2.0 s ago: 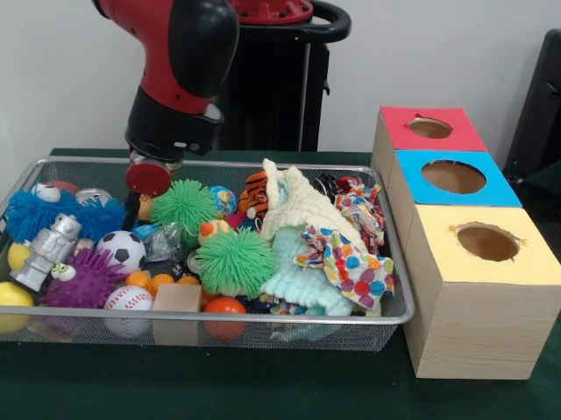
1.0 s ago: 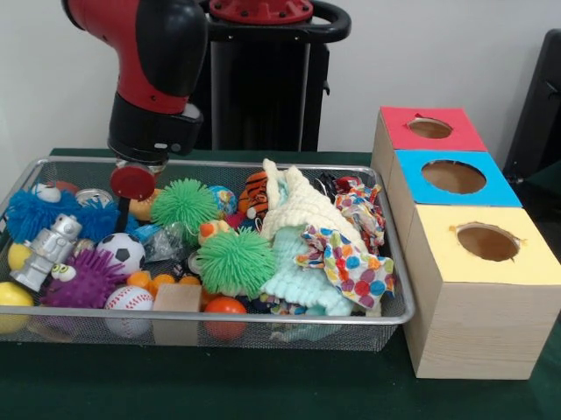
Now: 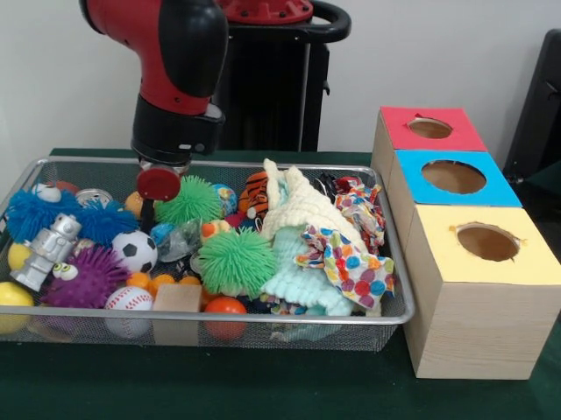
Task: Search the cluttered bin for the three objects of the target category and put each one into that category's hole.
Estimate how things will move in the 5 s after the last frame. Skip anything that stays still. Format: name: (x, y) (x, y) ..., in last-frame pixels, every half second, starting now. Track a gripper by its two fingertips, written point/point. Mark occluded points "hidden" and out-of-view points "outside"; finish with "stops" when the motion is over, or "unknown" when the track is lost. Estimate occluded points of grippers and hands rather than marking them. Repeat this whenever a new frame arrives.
crushed clear plastic bottle with blue label: (164, 241) (178, 246) (180, 245) (174, 248) (159, 249) (150, 249) (146, 246) (140, 227) (133, 195) (121, 163) (129, 148)
small soccer ball: (133, 253) (139, 251) (142, 251) (132, 249) (121, 245) (111, 244) (109, 243) (118, 245) (145, 249) (143, 251) (140, 251)
green spiky rubber ball: (188, 207) (190, 207) (190, 207) (186, 211) (183, 217) (181, 221) stops
gripper: (143, 232)/(143, 216) (165, 241)/(164, 225) (167, 240)/(165, 224) (155, 250)/(151, 235) (140, 266)/(135, 252) (129, 262)/(126, 253) (127, 258)/(124, 251) (127, 235)/(125, 228) (122, 200)/(121, 194) (107, 167)/(106, 162) (116, 154)/(113, 150)

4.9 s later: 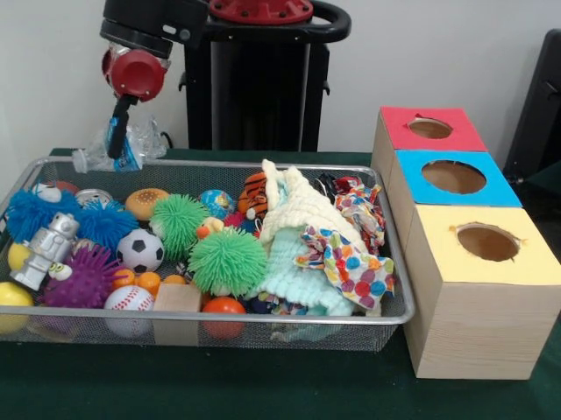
crushed clear plastic bottle with blue label: (124, 147) (182, 156) (253, 157) (286, 157) (306, 156) (309, 154) (322, 147) (365, 126) (382, 116) (388, 103) (417, 76)
gripper: (115, 154)/(111, 149) (176, 168)/(169, 164) (257, 170)/(244, 168) (294, 170)/(280, 169) (309, 169)/(295, 169) (312, 165)/(298, 165) (323, 156)/(310, 156) (366, 135)/(355, 134) (385, 122)/(374, 122) (381, 114)/(370, 114) (414, 84)/(403, 85)

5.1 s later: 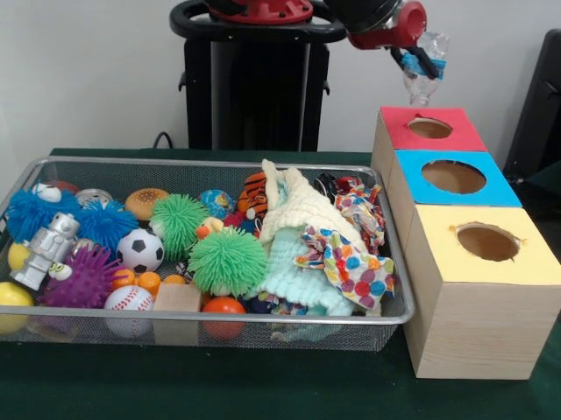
crushed clear plastic bottle with blue label: (425, 67) (444, 54) (450, 50) (453, 44) (445, 37) (450, 26) (488, 22) (516, 14) (526, 10) (509, 10) (480, 11)
gripper: (430, 71)/(419, 72) (447, 60)/(436, 61) (453, 55)/(443, 56) (454, 49)/(444, 51) (445, 40)/(436, 43) (457, 36)/(449, 40) (500, 24)/(492, 30) (525, 14)/(517, 21) (523, 11)/(515, 20) (501, 11)/(492, 21) (470, 14)/(461, 23)

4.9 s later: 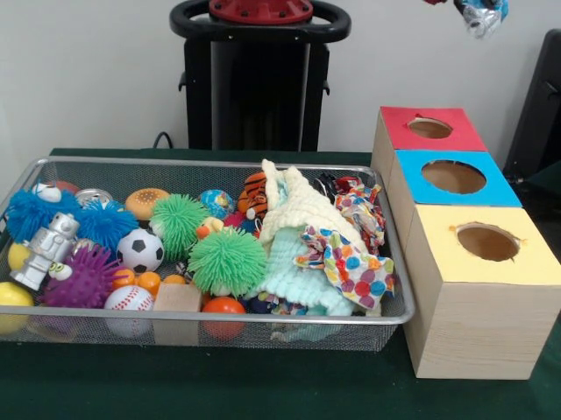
crushed clear plastic bottle with blue label: (485, 11) (459, 10) (451, 6) (457, 2) (460, 1) hidden hidden hidden hidden hidden hidden
gripper: (480, 13)/(471, 23) (456, 12)/(446, 21) (450, 5)/(440, 14) outside/(444, 3) outside outside outside outside outside outside outside

